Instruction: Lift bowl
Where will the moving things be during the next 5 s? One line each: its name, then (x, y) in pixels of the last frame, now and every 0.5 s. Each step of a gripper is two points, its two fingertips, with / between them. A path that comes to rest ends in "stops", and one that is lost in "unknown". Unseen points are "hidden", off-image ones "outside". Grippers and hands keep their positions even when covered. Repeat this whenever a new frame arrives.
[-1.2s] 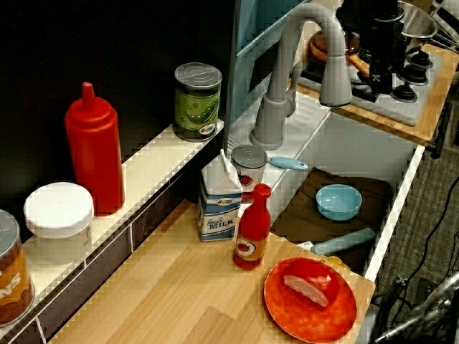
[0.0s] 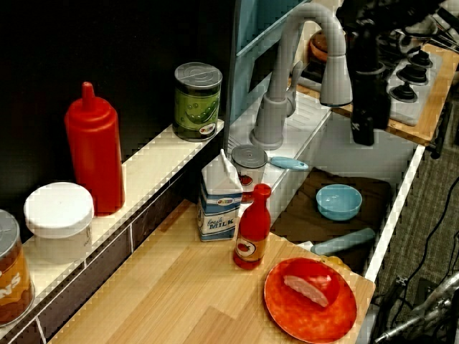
light blue bowl: (339, 202) (339, 202) (339, 202) (339, 202) (339, 202) (339, 202) (339, 202) (339, 202) (339, 203) (341, 199) (355, 178)
black robot gripper: (364, 144)/(380, 128) (376, 159)/(391, 141) (368, 172)/(382, 153) (359, 181)/(373, 162) (350, 187)/(364, 169) (344, 194)/(356, 176) (344, 203)/(356, 185) (336, 205)/(349, 188) (338, 204)/(346, 191) (344, 197)/(348, 189) (359, 172)/(362, 166)

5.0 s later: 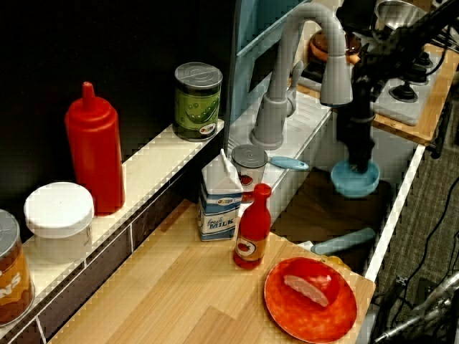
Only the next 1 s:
light blue bowl: (355, 178) (375, 118) (394, 58)
black robot gripper: (359, 172)/(362, 166) (379, 111)/(383, 105) (400, 50)/(404, 44)

